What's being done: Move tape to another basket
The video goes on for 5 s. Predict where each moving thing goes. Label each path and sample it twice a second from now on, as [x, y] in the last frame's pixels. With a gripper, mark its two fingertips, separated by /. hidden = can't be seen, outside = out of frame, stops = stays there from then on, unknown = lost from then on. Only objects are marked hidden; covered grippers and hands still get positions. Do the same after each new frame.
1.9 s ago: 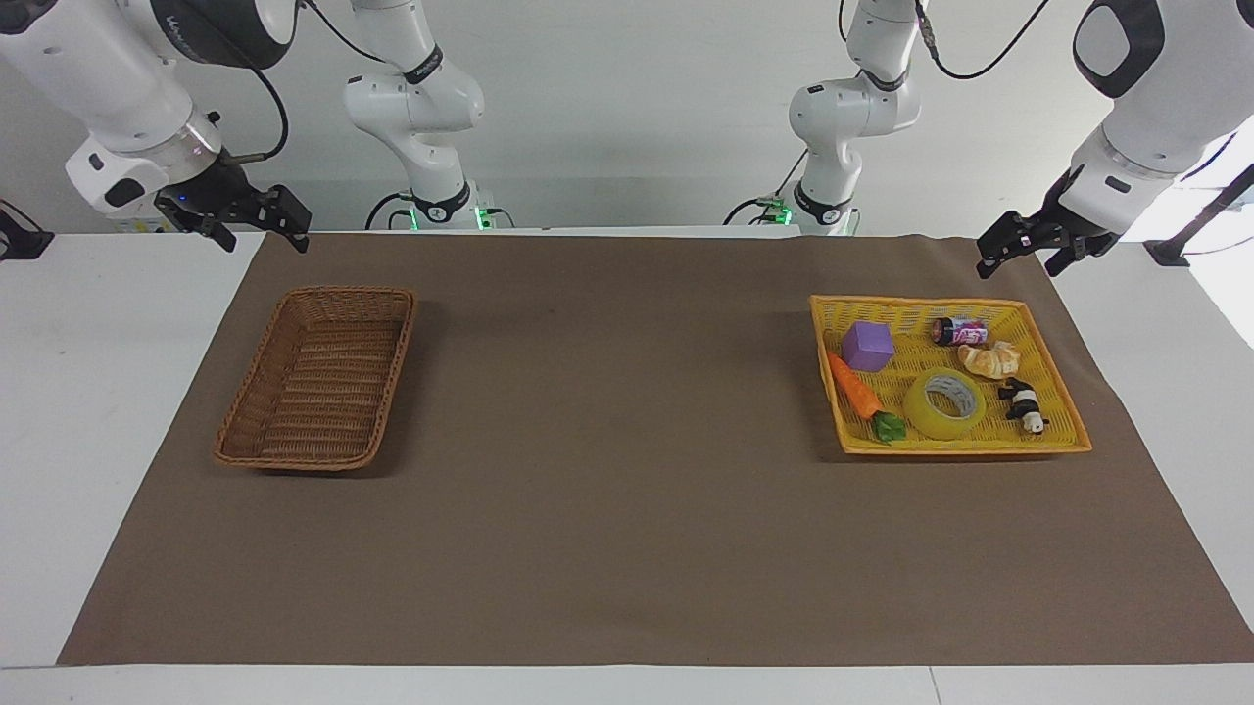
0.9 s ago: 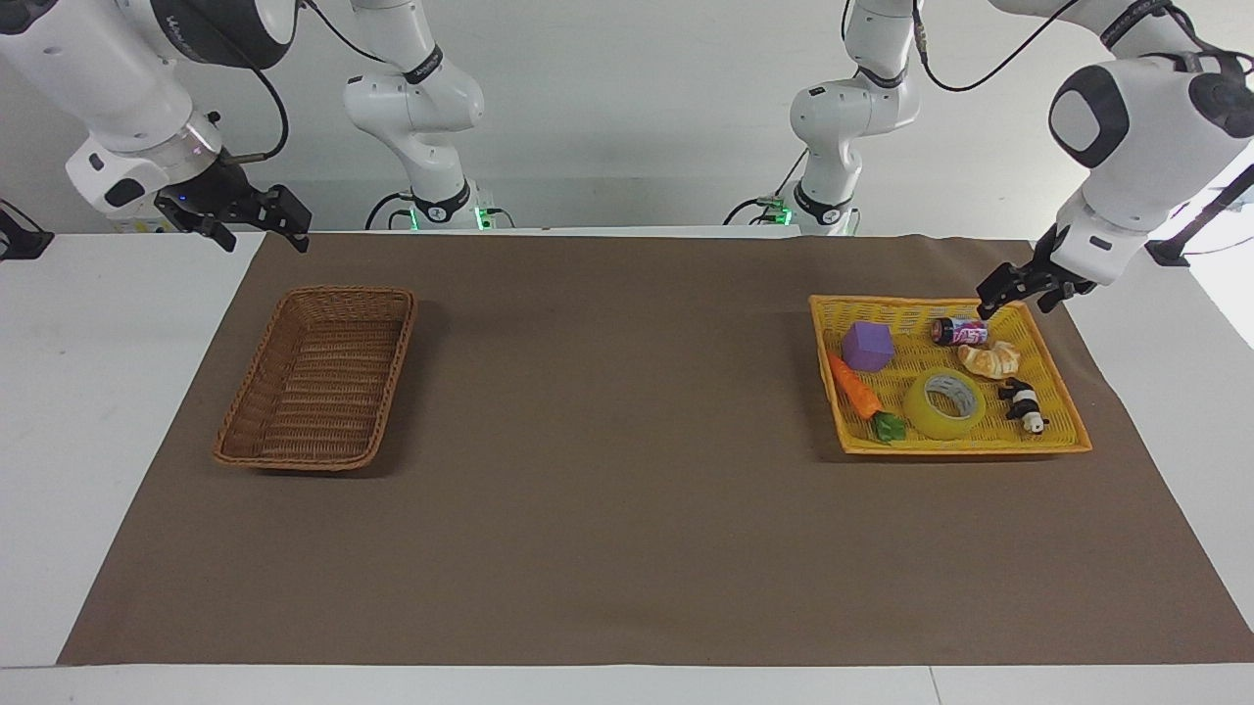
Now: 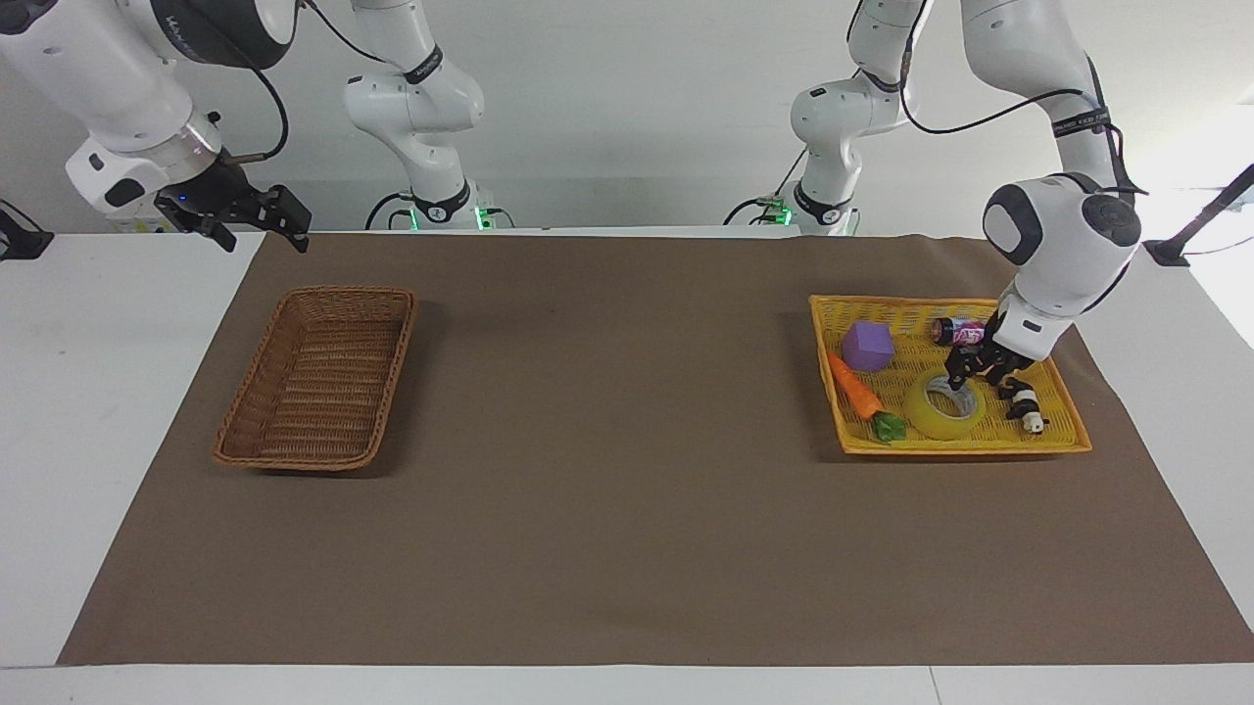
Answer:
yellow tape roll: [944, 403] [944, 403] [937, 401] [937, 400] [938, 400] [948, 387] [835, 349] [704, 315] [650, 301] [658, 303] [664, 306]
robot's left gripper: [956, 385]/[992, 380] [951, 399]/[982, 394] [951, 401]/[967, 399] [954, 401]/[965, 400] [951, 401]/[966, 399] [979, 388]/[990, 387] [835, 359]/[847, 358] [662, 313]/[675, 314] [674, 314]/[687, 315] stops
robot's right gripper: [234, 246]/[302, 247] [234, 246]/[302, 247] [234, 246]/[302, 247] [234, 246]/[302, 247] [234, 246]/[302, 247] [234, 246]/[302, 247] [234, 246]/[301, 247] [293, 261]/[350, 245] [452, 288]/[477, 253] [580, 331]/[600, 301] [616, 324]/[641, 293]

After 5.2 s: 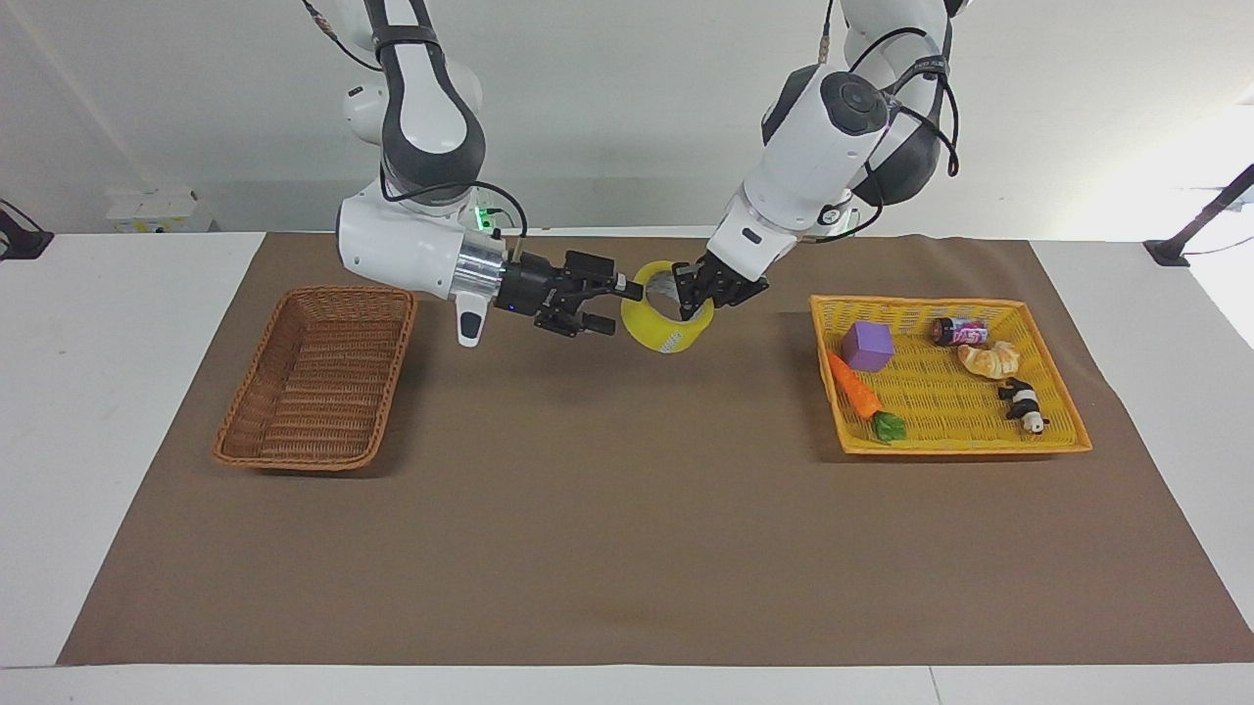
yellow tape roll: [666, 307] [668, 306] [668, 306] [668, 307] [560, 324] [413, 342] [343, 351] [338, 356] [339, 361] [331, 365] [318, 373]
robot's left gripper: [685, 319]/[698, 319] [686, 317]/[699, 317] [688, 317]/[700, 317] [685, 312]/[716, 311] [840, 283]/[897, 277] [1046, 294]/[1097, 285] [1036, 297]/[1089, 289] [1015, 288]/[1076, 281] [1004, 272]/[1068, 268] [996, 274]/[1061, 270] [972, 277]/[1036, 275]
robot's right gripper: [616, 327]/[641, 295] [626, 321]/[653, 288] [641, 315]/[657, 295] [641, 314]/[657, 295] [566, 334]/[580, 315] [351, 338]/[360, 319] [322, 362]/[332, 344] [312, 365]/[323, 348] [315, 370]/[327, 353] [305, 375]/[323, 353] [278, 383]/[308, 351]

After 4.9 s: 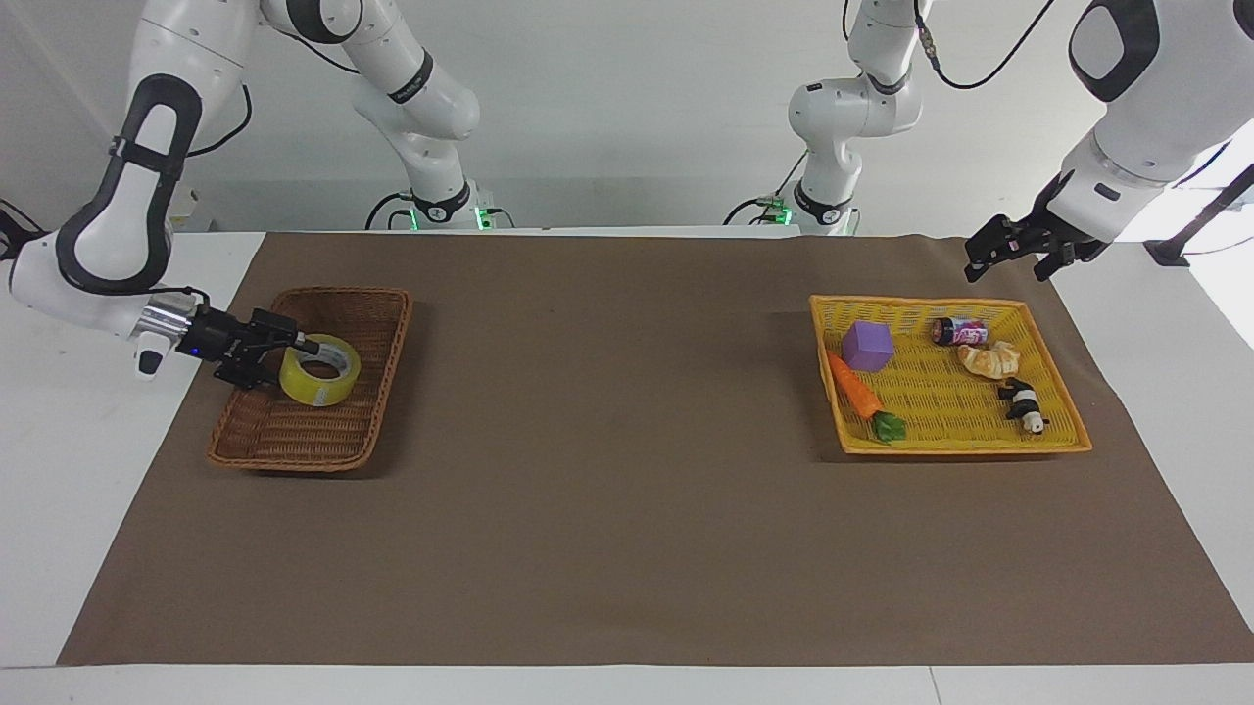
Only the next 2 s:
robot's right gripper: [288, 383]/[315, 352] [246, 382]/[292, 345] [230, 323]/[295, 300] [223, 285]/[295, 277] [226, 268]/[299, 264]

